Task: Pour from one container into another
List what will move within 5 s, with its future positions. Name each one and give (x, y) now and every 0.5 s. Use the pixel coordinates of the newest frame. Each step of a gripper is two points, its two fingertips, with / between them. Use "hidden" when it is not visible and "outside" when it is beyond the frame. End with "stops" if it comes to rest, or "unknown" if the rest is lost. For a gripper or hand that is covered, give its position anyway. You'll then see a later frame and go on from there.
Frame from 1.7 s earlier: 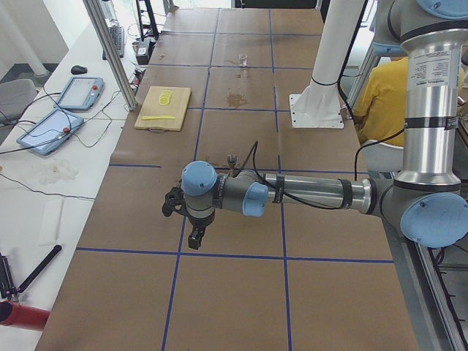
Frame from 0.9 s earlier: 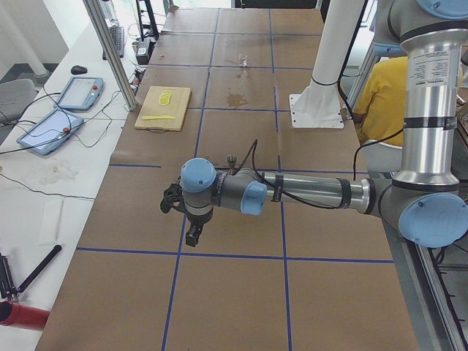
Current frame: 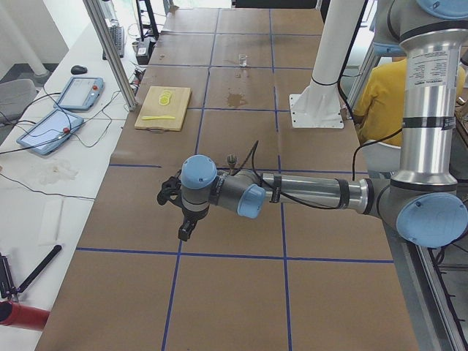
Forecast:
robot's left gripper: (187, 236)/(200, 214) (183, 232)/(198, 211) (178, 236)/(195, 216) (176, 223)/(194, 204) (177, 197)/(195, 181) (191, 177)/(206, 161) (206, 163)/(218, 146) (217, 162)/(226, 146) (223, 167)/(230, 152) (227, 170)/(233, 154) (226, 172)/(232, 158)

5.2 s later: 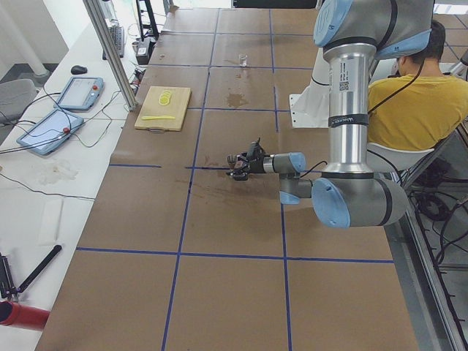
steel jigger: (232, 166) (232, 166) (232, 166) (232, 166) (232, 166) (232, 165) (232, 162) (232, 159) (234, 147) (237, 133) (239, 126)
robot's left gripper: (227, 173)/(232, 160) (227, 175)/(232, 162) (227, 175)/(232, 163) (228, 173)/(231, 165) (228, 172)/(231, 165) (228, 171)/(230, 165) (228, 168)/(230, 165) (229, 164)/(231, 160) (233, 153)/(235, 150) (236, 138)/(240, 137) (233, 119)/(237, 119)

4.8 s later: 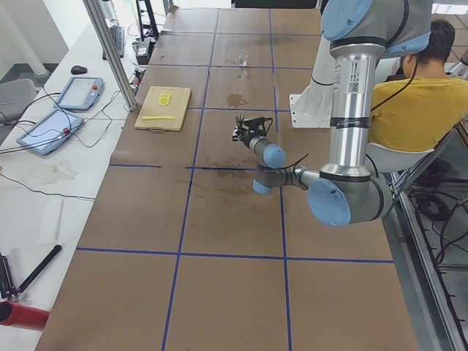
robot's left gripper: (236, 128)/(240, 127) (229, 108)/(233, 108) (227, 95)/(231, 95) (233, 87)/(236, 86) stops
robot's right gripper: (232, 5)/outside (232, 5)/outside (232, 4)/outside (231, 4)/outside (226, 2)/outside (220, 10)/(222, 6) (218, 27)/(221, 22) (223, 42)/(226, 35) (230, 50)/(232, 43) (234, 55)/(236, 47) (236, 57)/(238, 49)

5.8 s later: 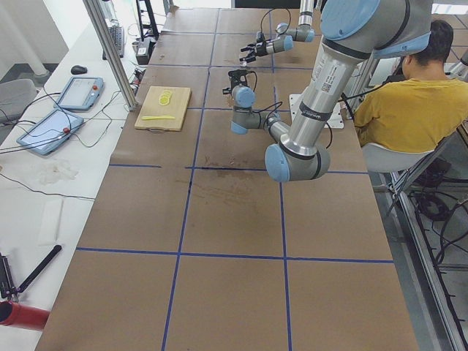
small clear glass cup: (243, 61) (243, 61) (243, 61) (243, 61) (243, 61) (242, 59) (240, 56) (237, 53) (232, 53) (225, 56) (224, 58)
robot's right gripper: (238, 61)/(239, 52) (239, 63)/(240, 54) (238, 66)/(239, 57) (238, 66)/(239, 58) (238, 65)/(238, 60) (237, 64)/(238, 59) (236, 58)/(236, 53) (234, 56)/(234, 51) (226, 58)/(226, 52) (218, 63)/(217, 56) (220, 60)/(219, 53)

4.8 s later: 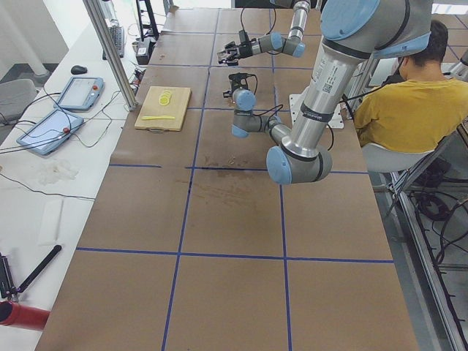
small clear glass cup: (222, 57) (227, 59) (233, 61) stops
robot's right gripper: (216, 62)/(216, 55) (225, 62)/(223, 54) (228, 67)/(226, 59) (229, 70)/(227, 62) (229, 71)/(227, 62) (229, 72)/(227, 63) (229, 72)/(226, 62) (229, 71)/(226, 61) stops

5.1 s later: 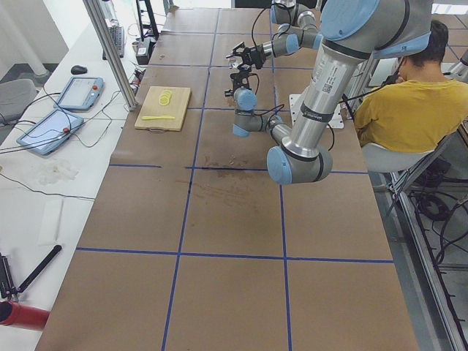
steel jigger: hidden hidden hidden hidden hidden hidden hidden hidden (237, 124) (237, 131) (236, 137)
small clear glass cup: (234, 62) (233, 60) (231, 59) (224, 54) (217, 50) stops
robot's left gripper: (234, 91)/(237, 91) (234, 91)/(237, 91) (234, 91)/(238, 91) (234, 91)/(238, 91) (235, 91)/(238, 91) (234, 91)/(238, 91) (232, 93)/(235, 93) (229, 103)/(233, 103) (233, 121)/(237, 120) (239, 136)/(243, 135) (233, 143)/(237, 141)
robot's right gripper: (227, 67)/(224, 58) (227, 67)/(224, 57) (226, 66)/(223, 56) (220, 62)/(217, 52) (211, 56)/(209, 47) stops

